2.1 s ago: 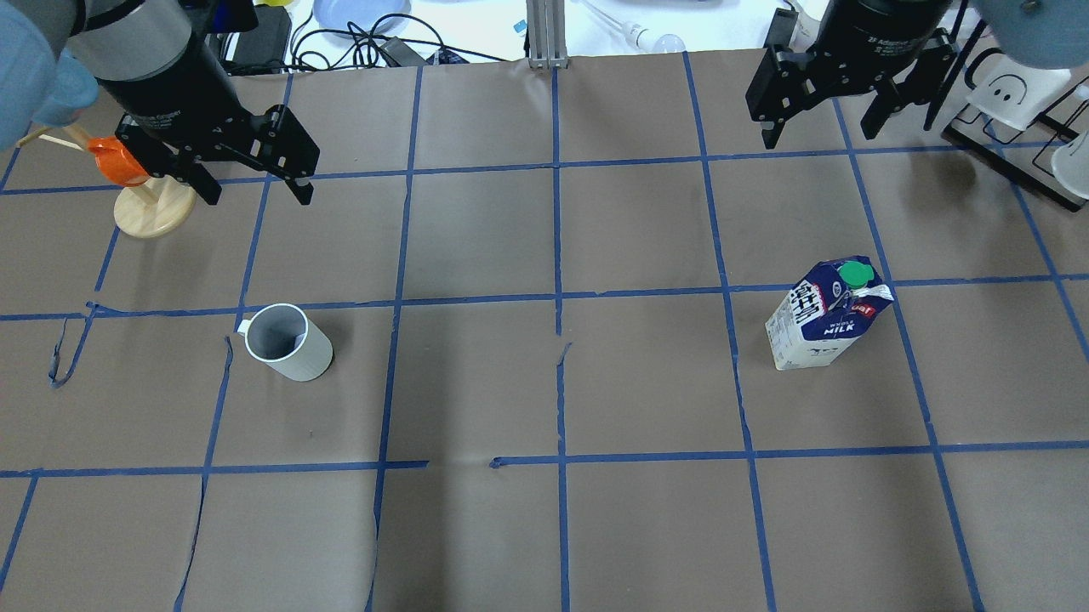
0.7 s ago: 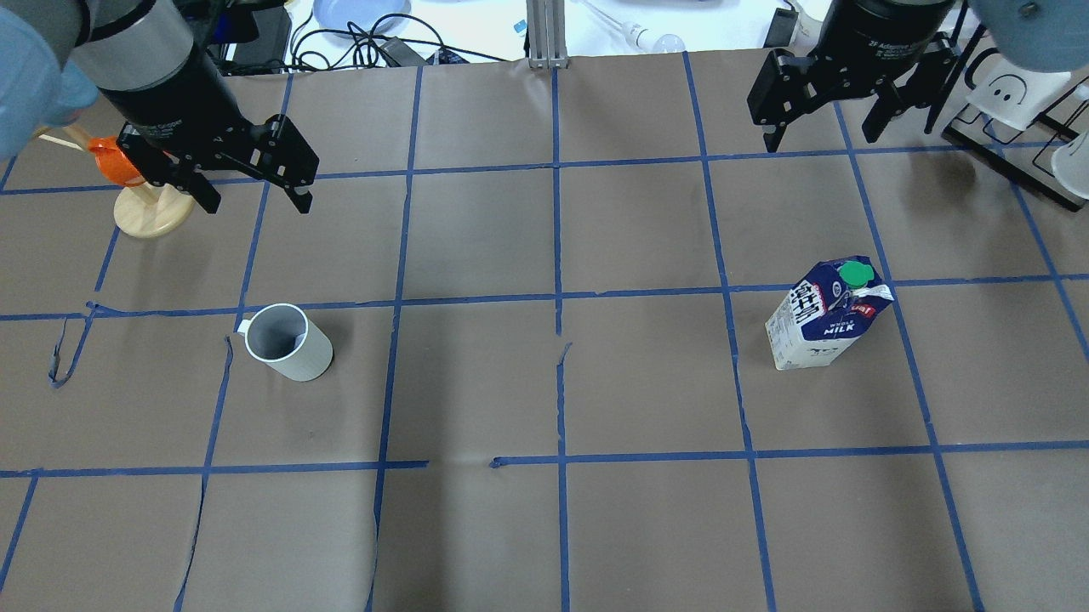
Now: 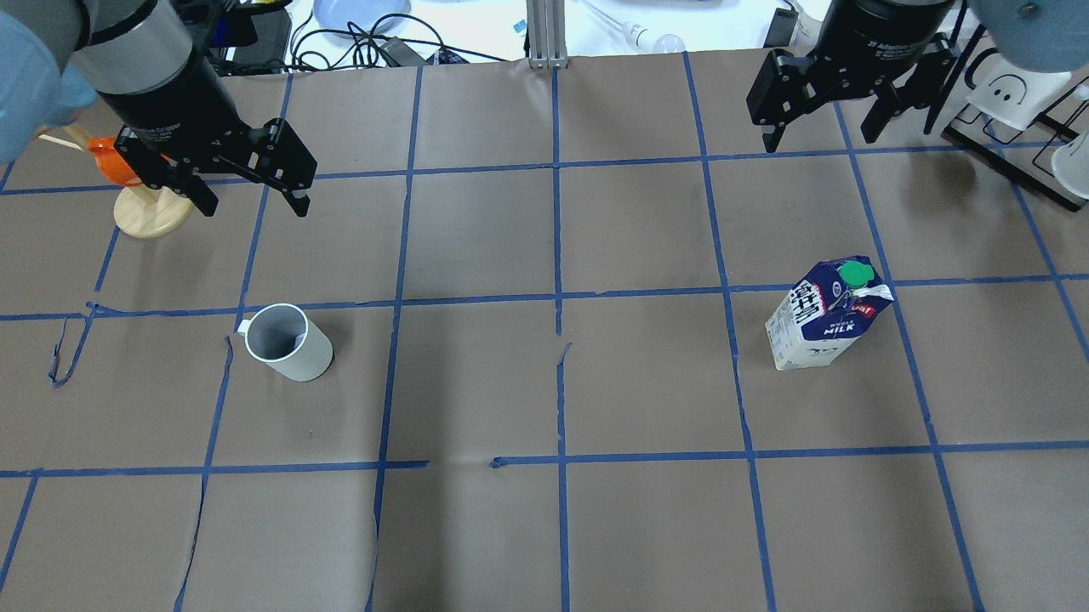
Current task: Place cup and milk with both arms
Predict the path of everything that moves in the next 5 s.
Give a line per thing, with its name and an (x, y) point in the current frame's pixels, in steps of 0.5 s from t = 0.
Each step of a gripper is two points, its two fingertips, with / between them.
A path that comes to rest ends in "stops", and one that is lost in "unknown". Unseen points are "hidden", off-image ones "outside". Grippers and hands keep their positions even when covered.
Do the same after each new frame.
robot's left gripper: (216, 210)/(301, 209) (215, 210)/(300, 210) (214, 211)/(299, 211) (213, 213)/(298, 212) (205, 211)/(290, 209) (143, 240)/(224, 225) (158, 315)/(229, 292) (188, 349)/(255, 324) (217, 358)/(278, 329) (226, 364)/(286, 335) (255, 355)/(285, 338)

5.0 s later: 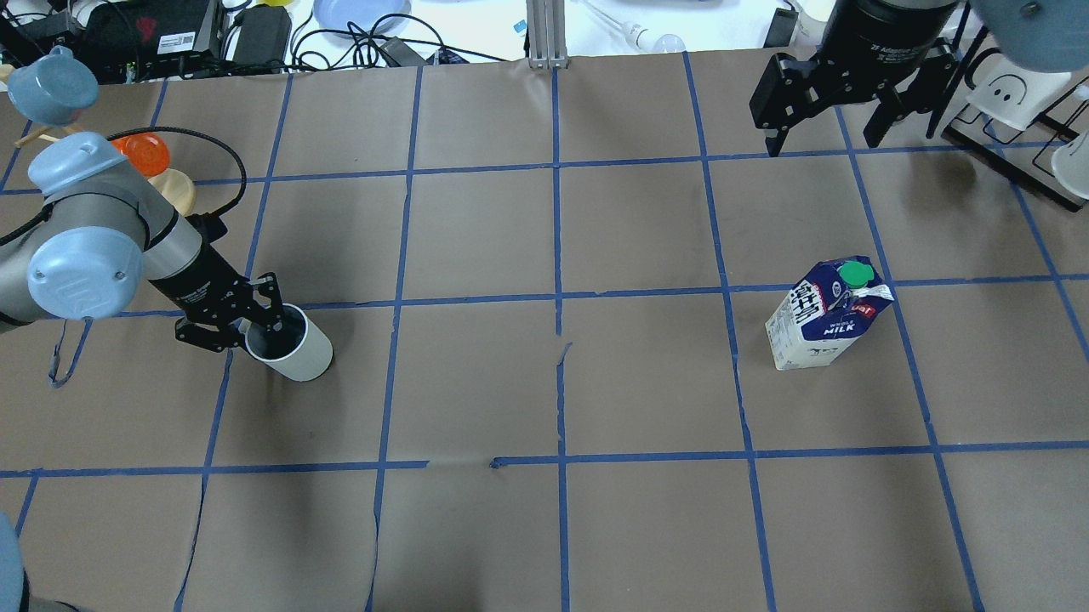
white mug: (288, 342) (301, 320) (348, 216) (429, 187) (510, 214) (541, 231) (558, 244) stops
blue and white milk carton: (825, 315) (825, 315) (825, 315) (825, 315) (825, 315) (825, 315) (826, 315) (830, 307) (821, 273) (747, 257) (674, 241)
robot's left gripper: (258, 353)/(285, 338) (270, 307)/(273, 305) (307, 218)/(310, 216) (398, 203)/(401, 201) (486, 227)/(489, 225) (523, 249)/(526, 247) (535, 257)/(538, 255) (498, 237)/(542, 206) (390, 163)/(457, 137) (285, 127)/(360, 104) (229, 149)/(308, 125)
robot's right gripper: (775, 149)/(866, 142) (780, 149)/(871, 142) (795, 151)/(886, 145) (806, 167)/(895, 160) (830, 227)/(909, 218) (815, 286)/(888, 276) (830, 313)/(888, 303) (845, 300)/(875, 295) (833, 241)/(861, 238) (711, 194)/(738, 193) (628, 214)/(653, 215)

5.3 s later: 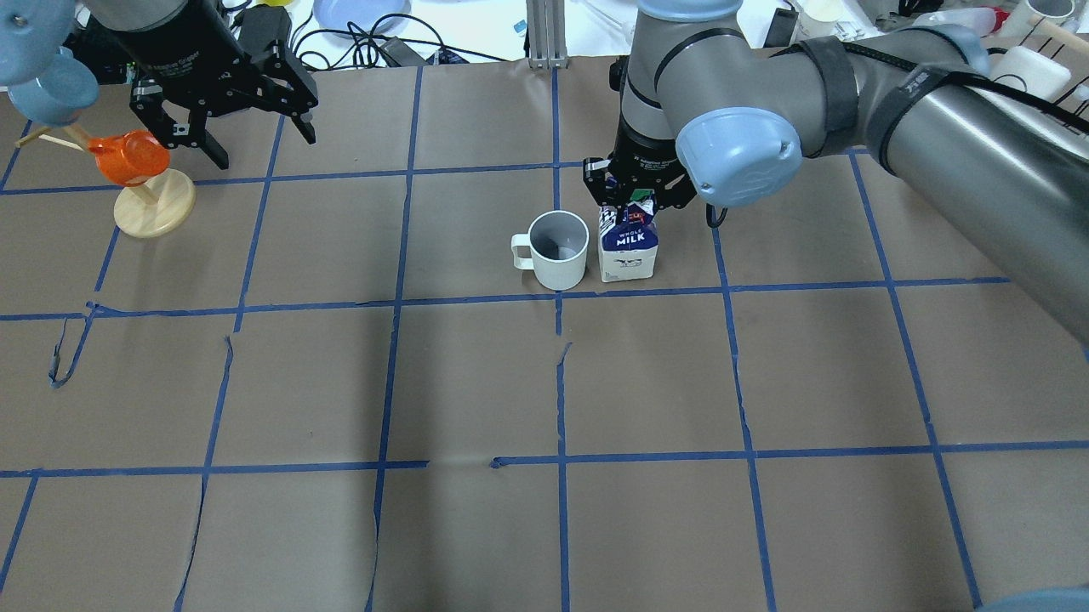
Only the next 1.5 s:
robot's left gripper: (227, 172)/(307, 148) (226, 192)/(308, 167) (208, 190)/(294, 171) (203, 188)/(290, 168)
robot's right gripper: (621, 220)/(646, 221) (617, 219)/(655, 220) (628, 169)/(703, 171) (715, 148)/(805, 153)

